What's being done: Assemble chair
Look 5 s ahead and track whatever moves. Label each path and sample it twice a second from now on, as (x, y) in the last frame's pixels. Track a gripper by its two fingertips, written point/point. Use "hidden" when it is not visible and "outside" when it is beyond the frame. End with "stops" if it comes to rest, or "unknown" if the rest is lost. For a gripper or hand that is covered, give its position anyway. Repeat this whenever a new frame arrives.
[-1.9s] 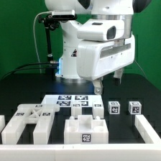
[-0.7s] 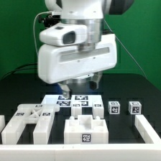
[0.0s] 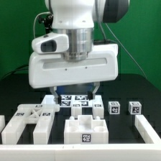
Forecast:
white chair seat: (86, 131) (86, 131) (86, 131) (91, 130) (94, 130) (101, 131) (119, 136) (125, 137) (127, 138) stops
gripper: (61, 102)/(88, 98) (58, 117)/(85, 114) (59, 129)/(86, 125) (68, 128)/(77, 127) (72, 127)/(73, 127) (72, 127)/(73, 127) (93, 135)/(95, 135) (101, 136)/(102, 136) (102, 136)/(103, 136) (93, 137)/(112, 136) (88, 137)/(117, 136)

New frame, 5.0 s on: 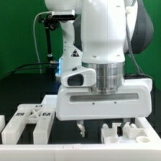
white chair leg: hidden (98, 109) (98, 109) (98, 109) (98, 109) (98, 109) (99, 109) (100, 109) (100, 107) (107, 96) (117, 87)
gripper: (88, 137)/(117, 136) (90, 130)/(119, 128) (89, 105)/(115, 103) (89, 105)/(114, 103) (87, 102)/(110, 100) (90, 108)/(112, 107) (92, 109)/(110, 108) (96, 109)/(106, 108) (96, 108)/(106, 107) (101, 95)/(112, 94) (110, 85)/(121, 84)

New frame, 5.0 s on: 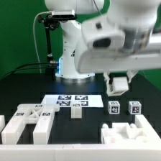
white chair leg: (117, 87) (131, 92) (143, 96) (144, 107) (146, 117) (147, 121) (147, 122) (146, 121) (145, 122) (144, 124) (145, 127)
gripper: (110, 85)/(121, 84) (115, 82)/(128, 81) (136, 88)/(149, 87) (136, 99)/(149, 98) (138, 110)/(151, 108) (141, 115)/(154, 113) (139, 113)/(152, 112) (138, 114)/(151, 112) (136, 113)/(149, 112) (136, 118)/(149, 117) (134, 119)/(151, 118)

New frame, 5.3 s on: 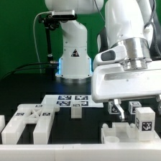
gripper: (128, 120)/(157, 117) (128, 118)/(158, 114) (125, 114)/(156, 110) (129, 120)/(160, 116) (138, 119)/(152, 118) (138, 118)/(149, 121) (134, 116)/(153, 123) (131, 118)/outside (132, 121)/(159, 119) (138, 119)/(152, 120) (140, 118)/(148, 123)

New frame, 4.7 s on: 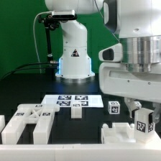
gripper: (138, 118)/(150, 122) (140, 118)/(148, 123) (128, 120)/(159, 124) (133, 122)/outside (139, 122)/(154, 122) (139, 121)/(149, 125) (142, 120)/(150, 126) (134, 121)/outside (131, 124)/outside (139, 123)/(153, 123) (139, 122)/(151, 125)

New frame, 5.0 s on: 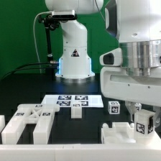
gripper: (139, 122)/(151, 125) (145, 122)/(149, 127) (144, 121)/(149, 129) (138, 102)/(148, 108) (137, 104)/(149, 111) (119, 93)/(141, 95) (117, 95)/(145, 95) (81, 102)/(108, 101) (76, 104)/(102, 102) (63, 100)/(88, 98) (65, 103)/(89, 100)

